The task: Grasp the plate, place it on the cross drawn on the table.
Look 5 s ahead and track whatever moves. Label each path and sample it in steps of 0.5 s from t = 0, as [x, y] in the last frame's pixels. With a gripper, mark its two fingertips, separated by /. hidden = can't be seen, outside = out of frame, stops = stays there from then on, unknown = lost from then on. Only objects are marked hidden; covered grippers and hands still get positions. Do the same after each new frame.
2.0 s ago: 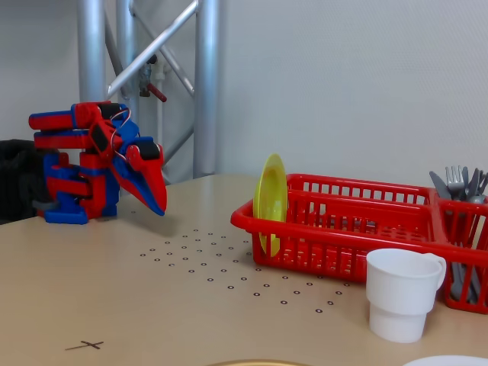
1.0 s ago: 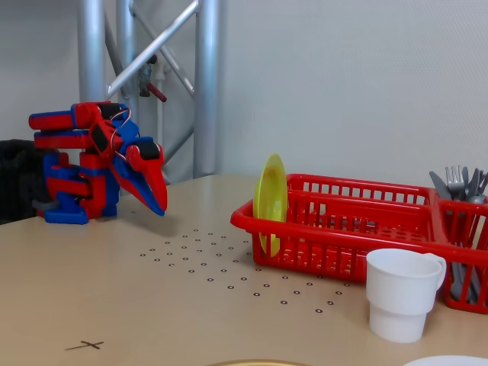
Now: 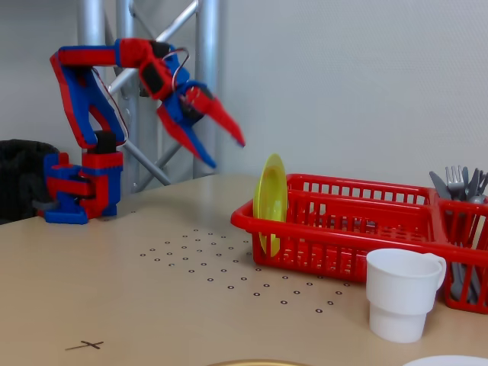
yellow-green plate: [271, 205] [271, 205] [271, 205] [271, 205] [271, 205] [268, 204] [263, 204] [258, 201] [264, 189] [266, 187] [273, 183]
red dish rack: [372, 239] [372, 239] [372, 239] [372, 239] [372, 239] [370, 238] [362, 232] [356, 232] [362, 231] [364, 230] [371, 229]
bundle of grey cutlery: [464, 231] [464, 231] [464, 231] [464, 231] [464, 231] [461, 230] [449, 219] [441, 223] [447, 222] [449, 221] [457, 220]
gripper: [224, 171]/[216, 170] [230, 170]/[222, 169] [239, 169]/[232, 170] [253, 185]/[248, 189] [260, 197]/[256, 201] [262, 196]/[261, 197] [259, 195]/[259, 195] [254, 190]/[254, 190] [259, 180]/[258, 180] [256, 175]/[256, 175] [269, 171]/[269, 171]

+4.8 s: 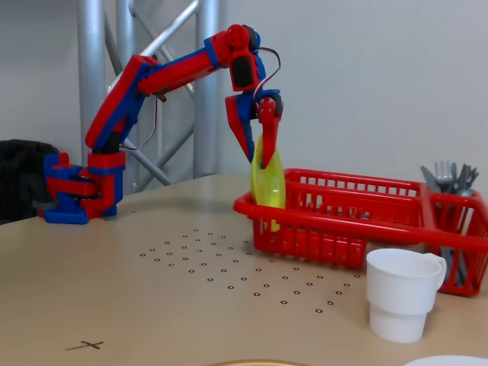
yellow-green plate: [268, 183] [279, 184] [326, 111] [342, 71] [302, 64] [190, 139] [117, 223] [98, 280] [108, 299] [111, 307] [111, 296]
red dish rack: [367, 228] [378, 230] [405, 231] [416, 231] stops
bundle of grey cutlery: [452, 220] [464, 220] [480, 221] [486, 221] stops
gripper: [262, 172]/[262, 172] [274, 171]/[274, 171] [324, 111]/[324, 111] [326, 83]/[326, 83] [287, 78]/[286, 78] [199, 149]/[198, 149] [120, 224]/[119, 224] [101, 267]/[100, 267] [112, 287]/[111, 287] [111, 291]/[94, 287] [124, 268]/[105, 261]

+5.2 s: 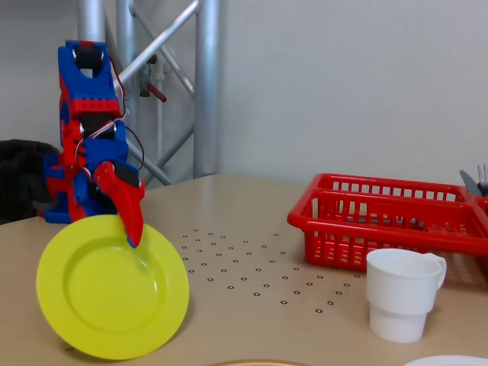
yellow-green plate: [113, 287] [112, 297] [106, 315] [101, 317] [104, 316] [110, 319] stops
gripper: [121, 268]/[101, 260] [112, 284]/[86, 272] [94, 315]/[40, 294] [95, 324]/[32, 312] [112, 297]/[71, 292] [113, 248]/[76, 236] [202, 180]/[196, 179] [212, 116]/[212, 116] [194, 162]/[194, 162] [181, 198]/[181, 198] [169, 215]/[169, 215]

